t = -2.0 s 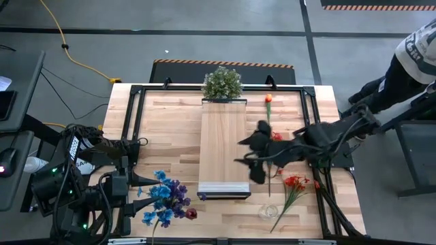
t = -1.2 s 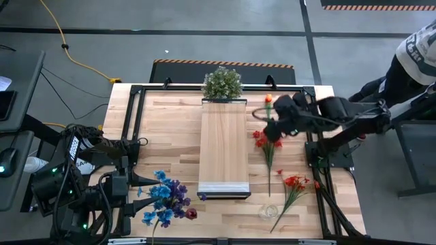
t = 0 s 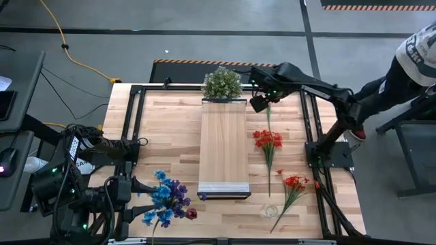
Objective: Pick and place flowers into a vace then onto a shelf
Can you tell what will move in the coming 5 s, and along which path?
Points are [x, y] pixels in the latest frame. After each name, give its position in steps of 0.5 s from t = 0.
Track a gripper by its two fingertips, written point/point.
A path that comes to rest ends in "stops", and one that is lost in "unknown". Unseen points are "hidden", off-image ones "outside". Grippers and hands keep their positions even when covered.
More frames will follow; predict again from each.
robot's right gripper: [265, 103]/[275, 97] [266, 118]/[275, 113] [261, 115]/[270, 112] [262, 113]/[272, 111] [262, 113]/[271, 113] [261, 109]/[269, 109] [261, 113]/[269, 113] [263, 114]/[272, 113] [265, 114]/[271, 114] [265, 116]/[269, 116] [267, 116]/[267, 116]

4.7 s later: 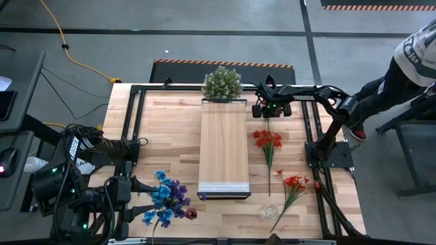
orange tulip: [268, 114] [270, 112] [273, 108] [280, 98] [294, 84] [314, 72] [315, 75] [313, 85] [296, 112] [285, 138] [287, 162]
robot's right gripper: [266, 116]/[268, 115] [267, 116]/[267, 116] [271, 110]/[272, 110] [279, 94]/[279, 94] [291, 83]/[291, 83] [309, 71]/[309, 71] [311, 76]/[311, 76] [307, 93]/[307, 93] [292, 118]/[292, 118] [280, 145]/[280, 145] [284, 167]/[284, 167]

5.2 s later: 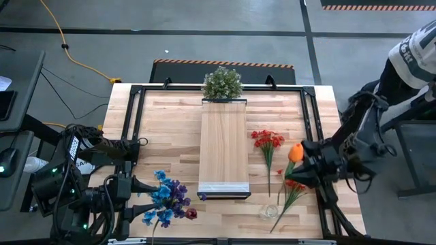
orange tulip: [288, 169] [298, 180] [300, 180] [300, 180] [290, 191] [286, 195] [287, 197] [286, 199] [285, 199] [282, 201] [280, 203]
robot's right gripper: [285, 175]/[285, 175] [293, 185]/[293, 185] [295, 185]/[295, 185] [295, 182]/[295, 182] [285, 192]/[285, 192] [281, 196]/[281, 196] [284, 197]/[284, 197] [282, 198]/[282, 198] [281, 198]/[281, 198] [277, 200]/[277, 200] [276, 202]/[276, 202]

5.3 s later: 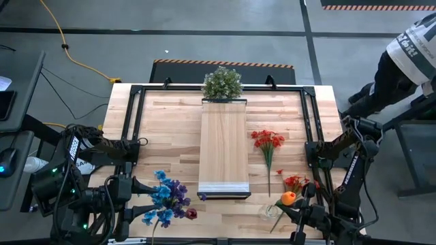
robot's right gripper: [276, 202]/[276, 202] [274, 205]/[274, 205] [273, 208]/[273, 208] [273, 208]/[273, 208] [276, 211]/[276, 211] [275, 207]/[275, 207] [274, 206]/[274, 206] [273, 208]/[273, 208] [272, 213]/[272, 210] [271, 216]/[272, 211] [271, 220]/[272, 209]

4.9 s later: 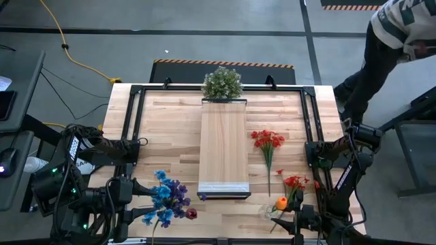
orange tulip: [275, 208] [275, 210] [277, 203] [279, 195] stops
robot's right gripper: [271, 219]/[272, 209] [273, 222]/[273, 212] [282, 222]/[282, 213] [287, 219]/[287, 210] [293, 212]/[293, 204] [309, 195]/[310, 184] [310, 141]/[314, 130] [310, 85]/[317, 78] [324, 66]/[331, 62] [301, 103]/[306, 98] [291, 127]/[296, 123]

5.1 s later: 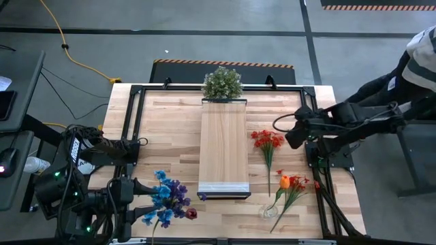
red flower bunch: [268, 154] [268, 154] [268, 154] [268, 154] [268, 154] [268, 154] [266, 156] [266, 156] [267, 154] [269, 149] [272, 140]
robot's right gripper: [290, 131]/[295, 128] [279, 152]/[284, 149] [273, 159]/[278, 157] [269, 162]/[274, 160] [267, 164]/[272, 162] [266, 161]/[272, 160] [265, 167]/[270, 166] [265, 165]/[271, 164] [270, 162]/[272, 162] [270, 159]/[270, 159] [270, 149]/[270, 149]

